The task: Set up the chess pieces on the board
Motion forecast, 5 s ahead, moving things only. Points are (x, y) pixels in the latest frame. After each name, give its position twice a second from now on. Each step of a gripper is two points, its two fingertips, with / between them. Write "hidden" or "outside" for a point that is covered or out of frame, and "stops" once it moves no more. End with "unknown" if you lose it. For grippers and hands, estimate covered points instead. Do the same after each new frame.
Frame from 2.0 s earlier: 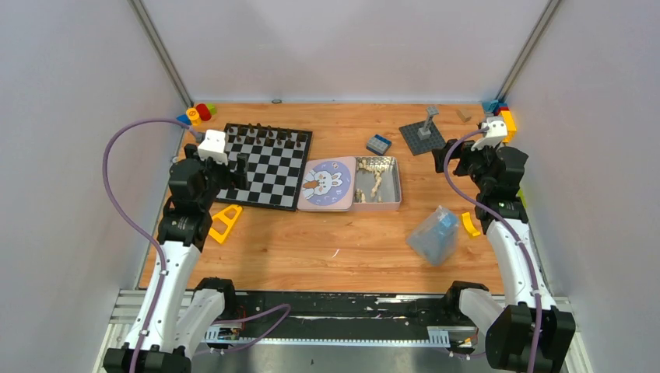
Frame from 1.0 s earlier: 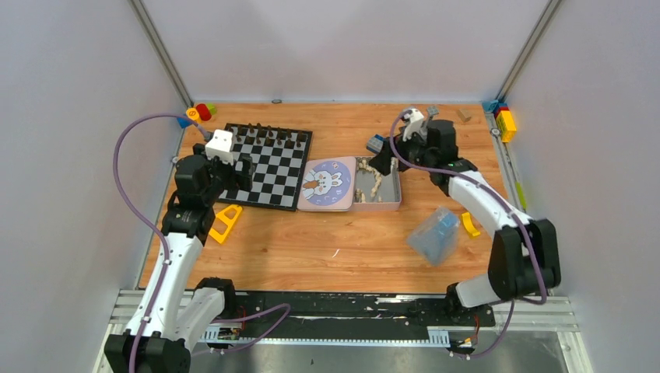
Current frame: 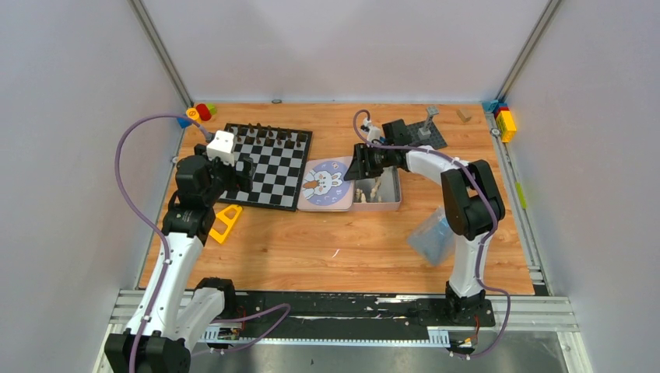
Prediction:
tin lid with rabbit picture: (327, 184) (354, 171) (382, 157) (423, 151) (456, 151) (457, 165) (451, 171) stops
bluish clear plastic bag: (434, 236) (434, 236) (434, 236) (434, 236) (434, 236) (434, 236) (434, 236) (434, 236) (444, 236) (458, 236) (467, 236)
robot's right gripper: (346, 178)/(354, 177) (350, 173)/(352, 173) (380, 147)/(381, 148) (438, 138)/(439, 139) (464, 132)/(467, 132) (436, 161)/(438, 160) (412, 172)/(420, 171) (400, 168)/(416, 159) (411, 241)/(417, 226) (443, 231)/(449, 217) (392, 193)/(403, 181)

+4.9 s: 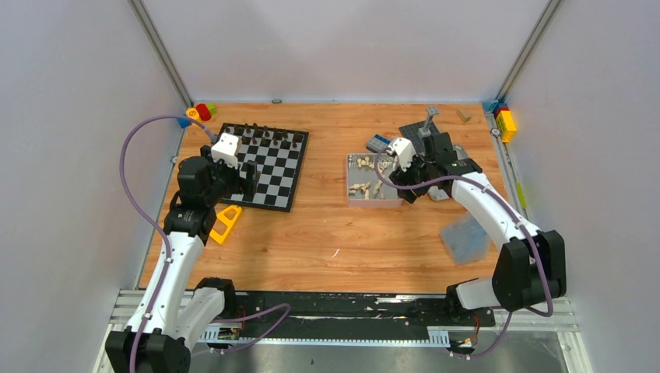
black and white chessboard: (254, 167) (254, 167) (254, 167) (254, 167) (254, 167) (254, 167) (254, 167) (254, 167) (263, 169) (287, 174) (303, 181)
pink tin of chess pieces: (374, 179) (374, 179) (374, 179) (379, 180) (395, 182) stops
tall cream chess piece: (378, 184) (378, 184) (378, 184) (383, 186) (404, 191) (409, 192) hidden hidden hidden (409, 192) (411, 192)
cream chess pawn: (381, 172) hidden (381, 172) (385, 174) (398, 174) (401, 174) hidden hidden hidden hidden hidden
robot's left gripper: (230, 162)/(258, 171) (229, 162)/(258, 171) (230, 162)/(258, 171) (230, 162)/(259, 172) (227, 163)/(255, 171) (192, 161)/(222, 162) (191, 173)/(215, 168) (204, 178)/(221, 173) (213, 182)/(228, 179) (243, 183)/(257, 184) (257, 204)/(269, 211)
robot's right gripper: (399, 195)/(410, 182) (382, 192)/(390, 182) (386, 180)/(390, 177) (397, 178)/(400, 176) (413, 178)/(418, 175) (344, 162)/(359, 150) (305, 179)/(321, 174) (294, 181)/(305, 182) (296, 188)/(303, 190) (324, 197)/(332, 198) (341, 216)/(353, 213)

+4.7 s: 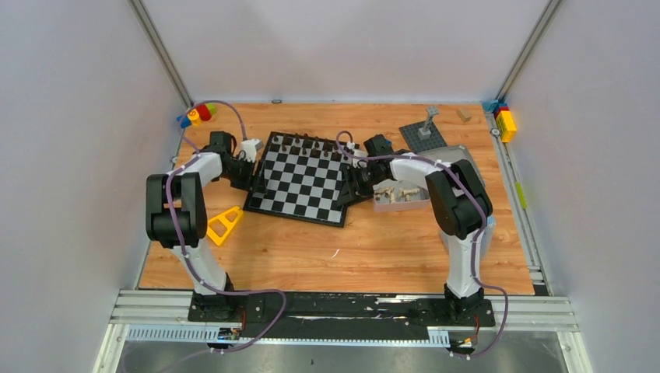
black and white chessboard: (302, 178) (303, 183) (304, 187) (305, 194) (306, 204) (308, 211) (310, 215) stops
pink tin of chess pieces: (398, 182) (401, 183) (404, 184) (406, 184) (407, 184) (408, 185) (408, 185) (408, 185) (408, 187) (407, 188) (406, 208)
robot's left gripper: (255, 189)/(268, 192) (256, 208)/(270, 217) (251, 183)/(272, 190) (259, 182)/(277, 187) (262, 199)/(278, 206) (259, 208)/(275, 218) (259, 211)/(275, 223) (251, 196)/(269, 210) (246, 186)/(267, 201) (245, 177)/(267, 192) (244, 168)/(266, 183)
robot's right gripper: (336, 204)/(345, 204) (341, 215)/(355, 212) (339, 195)/(358, 189) (337, 193)/(354, 188) (342, 208)/(358, 203) (344, 231)/(359, 222) (349, 218)/(364, 204) (373, 203)/(389, 185) (397, 212)/(407, 191) (399, 220)/(403, 212) (388, 246)/(390, 239)

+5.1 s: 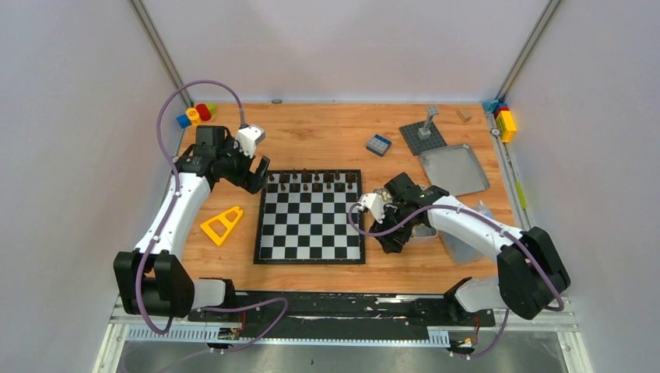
robot's right gripper: (385, 251)/(390, 238) (394, 221)/(404, 211) (399, 227)/(409, 218) (403, 224)/(405, 222) (399, 210)/(402, 208) (388, 219)/(390, 217) (360, 244)/(361, 240) (352, 250)/(353, 246) (350, 257)/(354, 237) (383, 209)/(394, 194) (407, 219)/(418, 206)

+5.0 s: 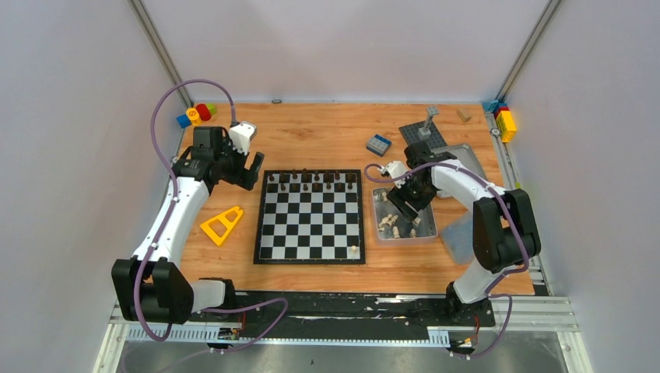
tall cream chess piece: (414, 217) (391, 205) (368, 192) (345, 180) (343, 178) (343, 177) (338, 182) (314, 226) (302, 246) stops
robot's left gripper: (232, 166)/(257, 178) (232, 166)/(258, 178) (267, 161)/(285, 176) (326, 154)/(335, 164) (341, 169)/(347, 175) (343, 172)/(347, 176) (341, 177)/(341, 177) (312, 224)/(312, 225) (305, 240)/(305, 242) (305, 243)/(306, 245) (305, 245)/(306, 248)
robot's right gripper: (407, 220)/(418, 207) (414, 222)/(419, 217) (391, 193)/(393, 190) (348, 187)/(350, 183) (344, 185)/(346, 181) (344, 184)/(346, 180) (346, 188)/(355, 173) (378, 189)/(390, 175) (381, 199)/(393, 186) stops

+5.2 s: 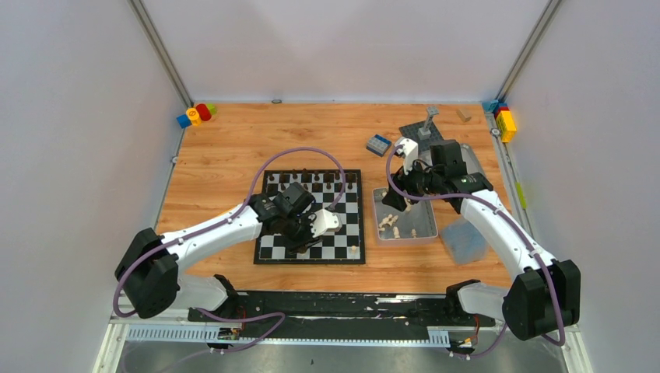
cream chess pawn: (408, 207) (408, 207) (408, 207) hidden hidden hidden hidden (352, 239) stops
robot's left gripper: (303, 242)/(305, 252) (299, 209)/(308, 239) (295, 197)/(307, 225) (295, 197)/(307, 225) (295, 197)/(307, 225) (287, 191)/(302, 217) (246, 175)/(271, 191) (236, 171)/(263, 184) stops
robot's right gripper: (383, 201)/(395, 187) (392, 200)/(406, 189) (399, 201)/(410, 193) (403, 205)/(411, 198) (407, 205)/(409, 204) (387, 200)/(389, 198) (356, 225)/(357, 222) (350, 238)/(351, 236) (349, 238)/(351, 232) (363, 214)/(372, 199) (395, 199)/(405, 193)

